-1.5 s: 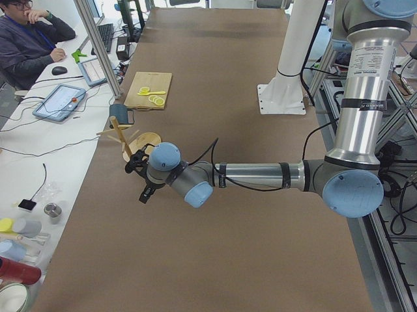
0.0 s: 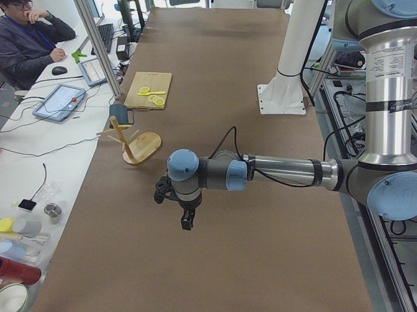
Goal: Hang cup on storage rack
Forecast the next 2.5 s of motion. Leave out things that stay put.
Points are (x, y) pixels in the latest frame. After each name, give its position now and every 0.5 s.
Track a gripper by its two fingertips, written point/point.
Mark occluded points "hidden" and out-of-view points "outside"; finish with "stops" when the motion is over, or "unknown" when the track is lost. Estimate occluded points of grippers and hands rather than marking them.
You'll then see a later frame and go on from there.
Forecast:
robot's right gripper: (212, 4)/outside (212, 7)/(211, 1) (210, 12)/(210, 6) (212, 13)/(211, 8) stops

